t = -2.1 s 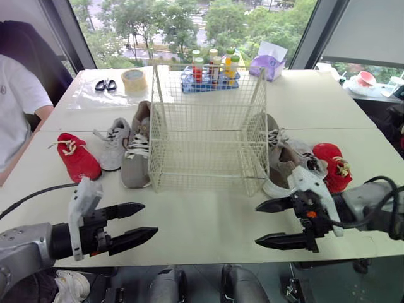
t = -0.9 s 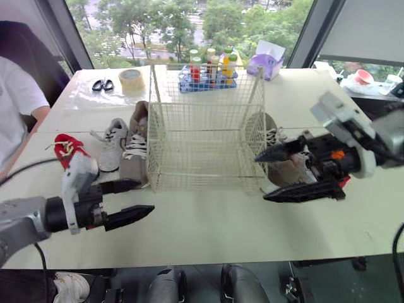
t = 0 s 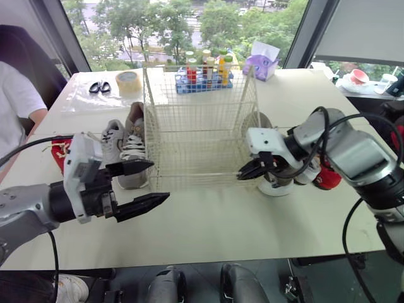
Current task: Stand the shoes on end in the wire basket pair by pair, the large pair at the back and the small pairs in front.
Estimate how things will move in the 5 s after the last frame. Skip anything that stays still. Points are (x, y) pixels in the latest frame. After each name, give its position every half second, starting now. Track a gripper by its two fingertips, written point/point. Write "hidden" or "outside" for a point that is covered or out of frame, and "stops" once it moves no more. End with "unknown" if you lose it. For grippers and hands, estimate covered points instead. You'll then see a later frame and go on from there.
large grey sneaker: (270, 155) (267, 154) (272, 157) (271, 157) (270, 157) (279, 131) (283, 37) (215, 24) (174, 45) (170, 42) (172, 35)
left gripper: (154, 163)/(170, 194) (159, 151)/(177, 178) (160, 129)/(180, 146) (166, 139)/(186, 157) (172, 149)/(193, 168) (175, 151)/(193, 168) (140, 84)/(146, 96) (102, 17)/(100, 30) (108, 24)/(103, 34) (113, 33)/(108, 42) (118, 35)/(116, 43)
right gripper: (239, 171)/(237, 177) (239, 137)/(235, 146) (262, 69)/(254, 87) (272, 102)/(262, 116) (281, 135)/(271, 144) (300, 141)/(289, 147) (318, 47)/(310, 55) (273, 12)/(266, 22) (245, 20)/(235, 41) (256, 1)/(235, 28) (244, 6)/(228, 22)

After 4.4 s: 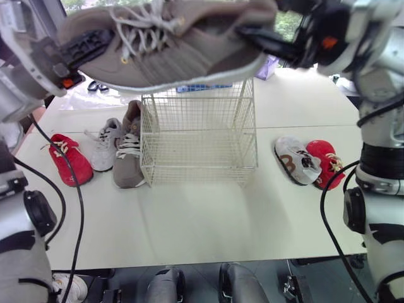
large grey sneaker: (169, 43) (172, 36) (174, 29) (177, 22) (183, 27) (191, 33) (202, 17) (249, 22) (234, 60) (231, 80) (235, 81)
left gripper: (112, 33)/(106, 42) (117, 35)/(114, 43) (122, 36)/(122, 44) (128, 38)/(130, 45) (136, 45)/(138, 52) (141, 52)/(143, 58) (152, 75)/(153, 79) (137, 118)/(165, 122) (134, 120)/(162, 123) (122, 123)/(151, 128) (87, 86)/(114, 88)
right gripper: (259, 0)/(237, 30) (247, 5)/(230, 23) (234, 9)/(223, 16) (222, 14)/(216, 9) (218, 14)/(210, 9) (220, 18)/(213, 14) (243, 0)/(235, 1) (275, 0)/(268, 3) (243, 52)/(235, 73) (263, 39)/(255, 64) (311, 29)/(301, 59)

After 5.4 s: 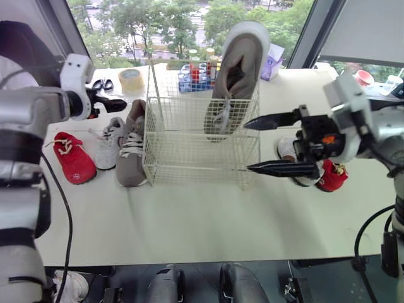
large grey sneaker: (237, 81) (239, 82) (244, 76) (250, 78) (250, 78) (250, 78) (250, 78) (249, 78) (246, 79) stops
large grey sneaker: (134, 144) (136, 142) (129, 114) (129, 6) (189, 22) (193, 30) (196, 38) (196, 50) (193, 67) (192, 71) (192, 71)
small white sneaker: (109, 143) (111, 142) (104, 135) (119, 134) hidden hidden hidden (118, 136) hidden (116, 140) (118, 138)
small red shoe: (329, 167) (330, 167) (331, 167) (336, 170) (336, 170) (336, 170) (336, 170) (335, 170) (333, 169) stops
white wire basket: (202, 126) (204, 126) (203, 118) (208, 120) (208, 120) (208, 120) (208, 120) (207, 120) (204, 121) stops
left gripper: (120, 101)/(127, 105) (137, 116)/(141, 122) (125, 96)/(129, 101) outside (169, 3)/(196, 8) (173, 16)/(200, 21) (177, 29)/(203, 35) (174, 46)/(201, 55) (159, 71)/(189, 84) (122, 112)/(149, 125) (135, 146)/(153, 163)
right gripper: (243, 126)/(247, 167) (239, 120)/(236, 161) (246, 116)/(240, 155) (254, 100)/(249, 133) (263, 92)/(252, 127) (262, 92)/(249, 126) (261, 92)/(247, 125) (258, 94)/(243, 127) (251, 99)/(237, 131) (228, 127)/(221, 160) (252, 135)/(246, 165)

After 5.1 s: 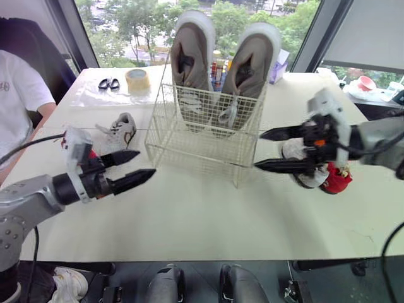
small white sneaker: (303, 163) (303, 163) (302, 163) (300, 163) (319, 94) (260, 41) (208, 53) (205, 51) (170, 12) (174, 10) (191, 19)
left gripper: (140, 152)/(157, 170) (179, 172)/(193, 197) (192, 179)/(206, 205) (188, 178)/(203, 203) (170, 148)/(183, 164) (140, 54)/(145, 68) (160, 40)/(156, 48) (169, 36)/(162, 45) (135, 7)/(141, 9) (139, 14)/(144, 16) (154, 31)/(155, 36)
right gripper: (259, 136)/(253, 165) (309, 154)/(288, 168) (323, 162)/(298, 169) (313, 164)/(299, 168) (335, 94)/(328, 98) (286, 27)/(281, 35) (237, 54)/(233, 62) (238, 47)/(231, 74) (259, 19)/(250, 44) (258, 12)/(250, 29) (252, 11)/(244, 20)

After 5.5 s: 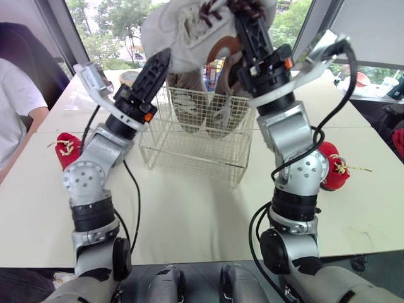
large grey sneaker: (185, 71) (185, 71) (185, 71) (185, 71) (185, 71) (188, 69) (188, 69) (188, 69) (194, 71) stops
small white sneaker: (208, 28) (248, 34) (249, 89) (230, 120) (230, 120) (234, 120) (234, 120) (236, 119) (240, 121) stops
small white sneaker: hidden hidden (112, 141) (112, 141) (112, 141) (114, 139) (111, 138) (107, 119) (104, 9) (149, 40) (193, 70)
left gripper: (169, 49)/(165, 56) (157, 102)/(177, 102) (154, 116)/(174, 119) (148, 119)/(169, 122) (114, 110)/(139, 113) (106, 111)/(111, 116) (124, 138)/(128, 145) (115, 114)/(118, 120) (85, 0)/(117, 3) (132, 39)/(157, 43) (178, 77)/(197, 82)
right gripper: (245, 9)/(237, 11) (283, 13)/(276, 15) (263, 69)/(258, 82) (248, 73)/(246, 101) (273, 29)/(274, 62) (227, 151)/(239, 192) (222, 151)/(225, 192) (227, 148)/(227, 188) (227, 124)/(229, 156) (238, 134)/(239, 166) (248, 144)/(249, 175)

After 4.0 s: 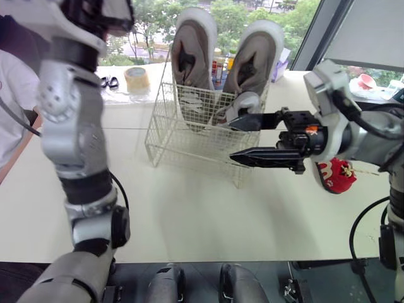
large grey sneaker: (248, 80) (248, 80) (248, 80) (248, 80) (248, 80) (248, 80) (245, 80) (243, 81) (242, 81) (237, 79) (237, 79)
large grey sneaker: (194, 71) (194, 71) (194, 71) (194, 71) (194, 71) (193, 72) (191, 73) (189, 74) (189, 74) (182, 73) (182, 73)
small white sneaker: (240, 121) (240, 121) (240, 121) (240, 121) (240, 121) (240, 121) (238, 121) (236, 121) (235, 121) (230, 121) (230, 121)
small white sneaker: (104, 9) (149, 40) (193, 70) (194, 103) (193, 109) (192, 109) (190, 110) (188, 111) (187, 111) (182, 110) (182, 110)
small red shoe: (335, 169) (335, 169) (335, 169) (335, 169) (335, 169) (334, 168) (333, 168) (331, 167) (331, 167) hidden (215, 11)
white wire basket: (206, 122) (206, 122) (206, 122) (206, 122) (206, 122) (205, 122) (204, 122) (202, 123) (202, 123) (196, 123) (196, 123)
left gripper: (85, 0)/(117, 3) (132, 39)/(157, 43) (178, 77)/(197, 82) (173, 85)/(204, 96) (159, 96)/(188, 109) (182, 142)/(200, 158) (193, 163)/(209, 183) (204, 184)/(219, 209) (199, 184)/(212, 210) (129, 58)/(135, 59) (123, 0)/(133, 5)
right gripper: (227, 124)/(229, 156) (238, 134)/(239, 166) (248, 144)/(249, 175) (248, 146)/(247, 175) (287, 128)/(273, 145) (359, 138)/(326, 140) (349, 153)/(323, 154) (340, 169)/(319, 169) (335, 170)/(328, 173) outside (246, 13)/(235, 30)

